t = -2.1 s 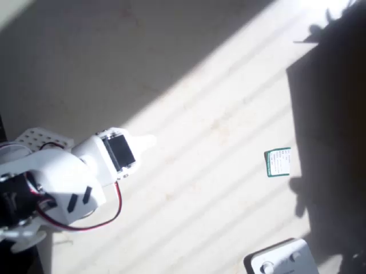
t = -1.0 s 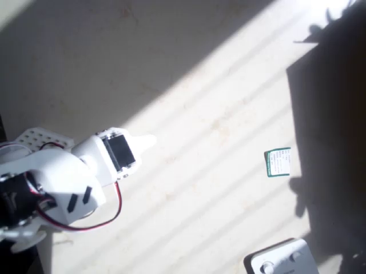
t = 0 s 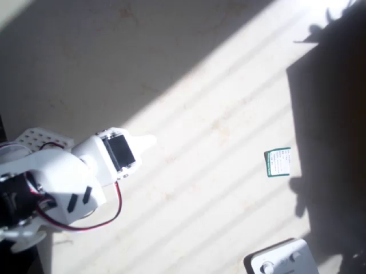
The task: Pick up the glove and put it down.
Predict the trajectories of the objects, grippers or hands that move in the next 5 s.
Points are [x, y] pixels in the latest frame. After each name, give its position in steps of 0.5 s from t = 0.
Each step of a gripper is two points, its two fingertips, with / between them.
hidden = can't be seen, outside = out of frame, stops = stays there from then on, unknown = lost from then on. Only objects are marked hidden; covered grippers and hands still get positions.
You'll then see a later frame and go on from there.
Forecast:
gripper: [151, 142]/[151, 142] [153, 142]/[153, 142] [168, 142]/[168, 142] [220, 132]/[220, 132] [257, 72]/[257, 71] [272, 2]/[272, 2] outside outside outside outside outside

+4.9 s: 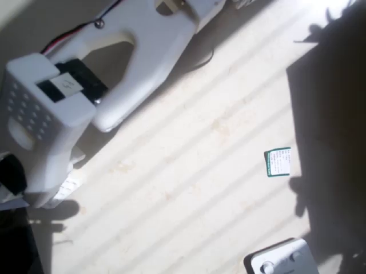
beige knit glove: [244, 2] [244, 2] [244, 2] [297, 8] [350, 28] [347, 100] [336, 166] [313, 164] [305, 162] stops
gripper: outside outside outside outside [340, 9]/[340, 9] outside [356, 204]/[357, 204] [305, 195]/[305, 195] [286, 186]/[286, 186] [285, 186]/[285, 186] [284, 185]/[309, 183]

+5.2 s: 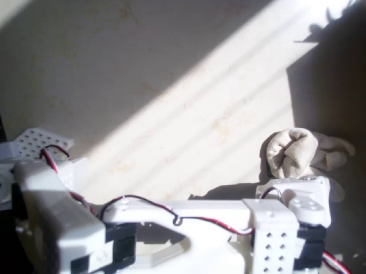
gripper: [284, 185]/[311, 183] [293, 172]/[323, 168] [287, 114]/[317, 99] [280, 91]/[309, 77] [283, 90]/[313, 76] [284, 90]/[284, 89] [283, 90]/[284, 89] [296, 86]/[297, 86] [301, 89]/[301, 89] [245, 122]/[246, 121] [187, 146]/[187, 146]

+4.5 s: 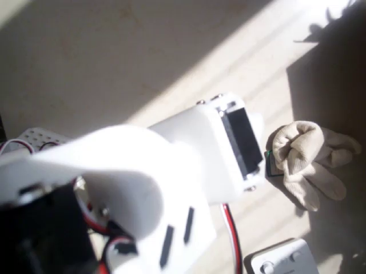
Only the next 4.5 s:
gripper: [242, 125]/[242, 125] [184, 147]/[184, 147] [157, 152]/[158, 152] [157, 149]/[157, 149] [168, 145]/[168, 145] [160, 147]/[160, 146] stops

